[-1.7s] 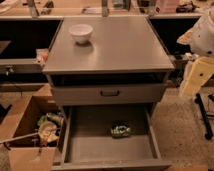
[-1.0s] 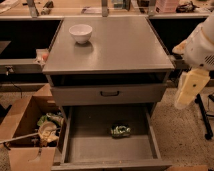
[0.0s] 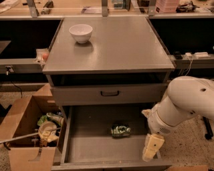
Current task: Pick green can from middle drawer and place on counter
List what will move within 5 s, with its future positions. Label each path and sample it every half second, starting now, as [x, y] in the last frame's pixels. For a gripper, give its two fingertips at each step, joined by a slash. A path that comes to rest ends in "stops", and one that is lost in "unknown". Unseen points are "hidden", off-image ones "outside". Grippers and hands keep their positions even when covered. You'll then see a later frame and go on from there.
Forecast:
crumpled green can: [121, 131] [121, 131] [121, 131] [121, 131] [121, 131] [121, 131] [121, 131] [119, 131] [117, 128] [119, 124] [119, 122]
robot gripper with cream fingers: [145, 159]/[142, 112] [143, 160]/[141, 115] [140, 162]/[139, 118] [134, 155]/[135, 118] [127, 149]/[130, 118] [123, 145]/[127, 117] [120, 141]/[124, 117] [119, 140]/[122, 121] [119, 136]/[122, 122] [120, 133]/[122, 118] [121, 133]/[122, 115]

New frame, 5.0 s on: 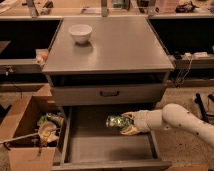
crumpled green can: [119, 122] [120, 117] [121, 105] [123, 93] [124, 91] [131, 73] [137, 55] [137, 42] [133, 37] [132, 36] [131, 35]
robot gripper with cream fingers: [121, 133]/[122, 115] [121, 128]/[122, 110] [123, 116]/[124, 97] [126, 104]/[125, 84] [126, 102]/[126, 82] [132, 85]/[133, 64] [138, 67]/[141, 46] [136, 54]/[142, 35] [132, 48]/[140, 33] [130, 47]/[139, 32] [129, 46]/[138, 31]

